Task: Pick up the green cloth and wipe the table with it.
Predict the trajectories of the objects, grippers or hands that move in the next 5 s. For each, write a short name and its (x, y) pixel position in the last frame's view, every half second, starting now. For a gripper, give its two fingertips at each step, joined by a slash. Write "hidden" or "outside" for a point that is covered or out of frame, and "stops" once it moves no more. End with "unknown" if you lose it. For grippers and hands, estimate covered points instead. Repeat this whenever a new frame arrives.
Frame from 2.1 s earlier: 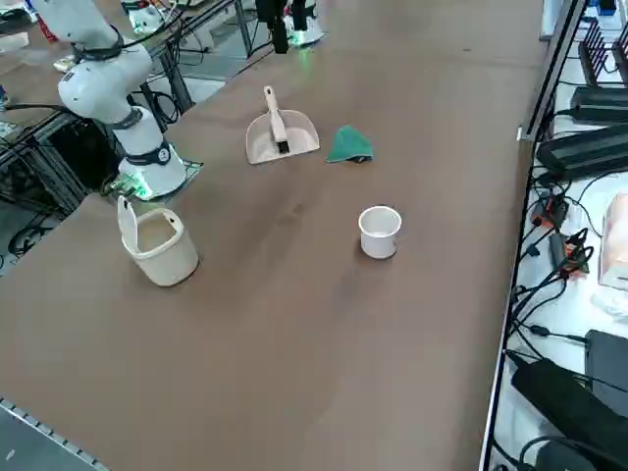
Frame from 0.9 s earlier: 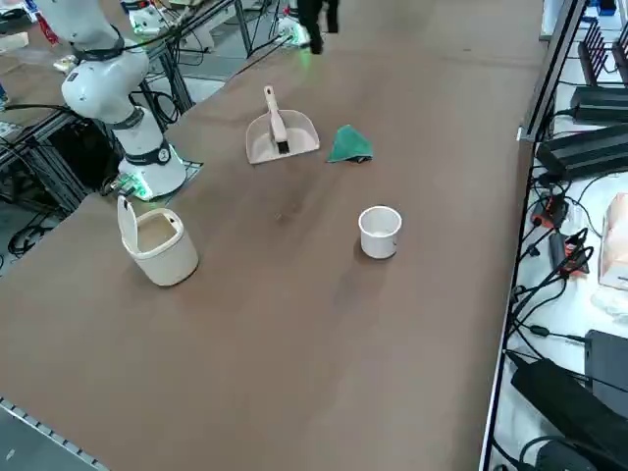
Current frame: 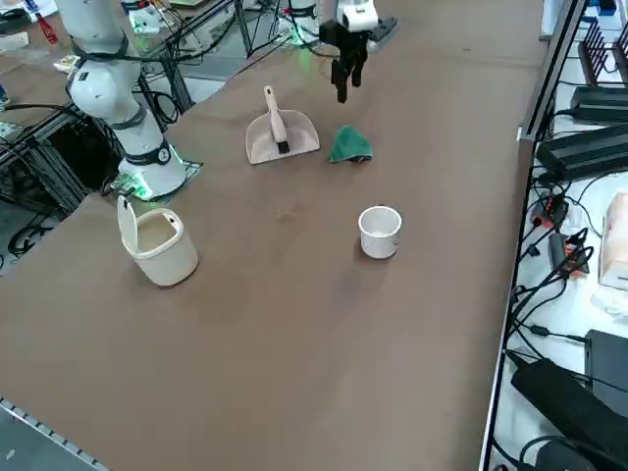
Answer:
green cloth: (349, 146) (349, 146) (349, 146) (349, 146) (349, 147) (349, 147) (350, 146) (345, 151) (325, 175) (305, 199) (286, 223)
gripper: (342, 102)/(357, 86) (342, 122)/(354, 107) (342, 136)/(348, 123) (346, 135)/(345, 120) (352, 140)/(348, 125) (352, 144)/(349, 134) (354, 141)/(354, 140) (350, 136)/(350, 135) (334, 154)/(334, 153) (308, 193)/(307, 192) (284, 220)/(284, 219)

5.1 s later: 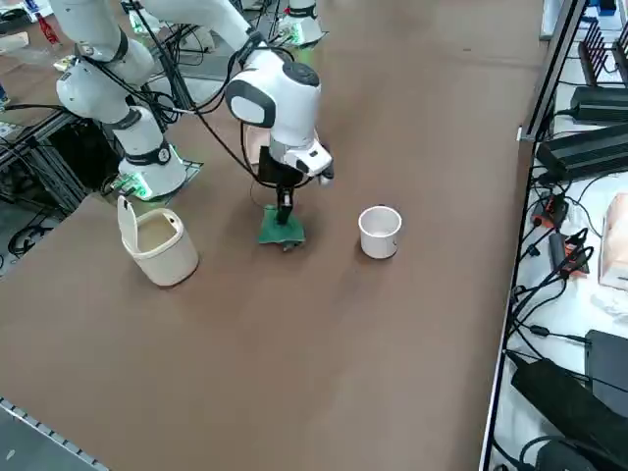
green cloth: (281, 229) (299, 203) (318, 178) (325, 169) (314, 188) (297, 215) (283, 235) (285, 229) (302, 197) (314, 175) (311, 186)
gripper: (280, 220)/(280, 218) (292, 201)/(292, 199) (323, 167)/(323, 165) (331, 161)/(332, 159) (319, 186)/(319, 184) (296, 232)/(296, 231) (275, 260)/(275, 259) (299, 224)/(299, 223) (317, 182)/(317, 181) (321, 171)/(321, 170) (317, 183)/(317, 182)

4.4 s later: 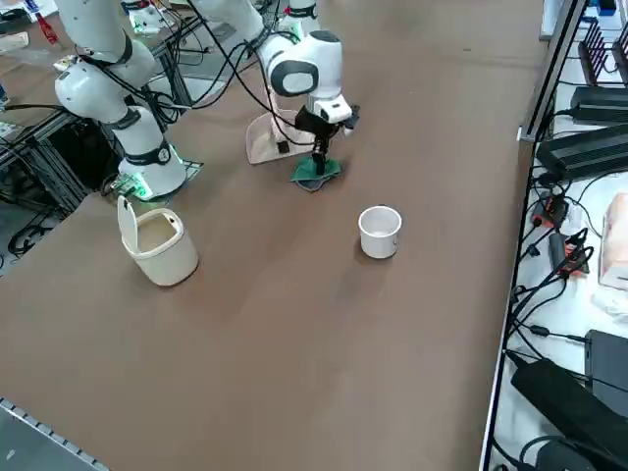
green cloth: (315, 173) (311, 183) (308, 194) (309, 198) (325, 179) (341, 161) (353, 147) stops
gripper: (321, 172)/(321, 171) (319, 177)/(319, 176) (311, 204)/(311, 203) (313, 200)/(314, 199) (338, 170)/(338, 168) (352, 153)/(352, 152) (358, 134)/(358, 133) (352, 142)/(353, 138) (357, 133)/(363, 119) (366, 113)/(370, 98) (365, 112)/(370, 95)

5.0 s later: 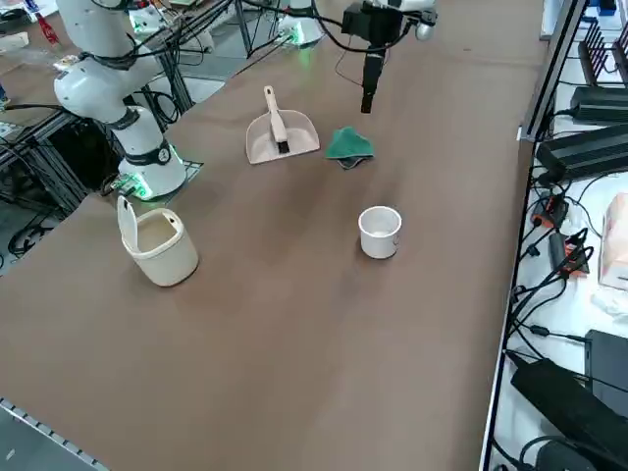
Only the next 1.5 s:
gripper: (365, 112)/(370, 95) (352, 100)/(363, 77) (334, 94)/(351, 70) (302, 82)/(322, 59)

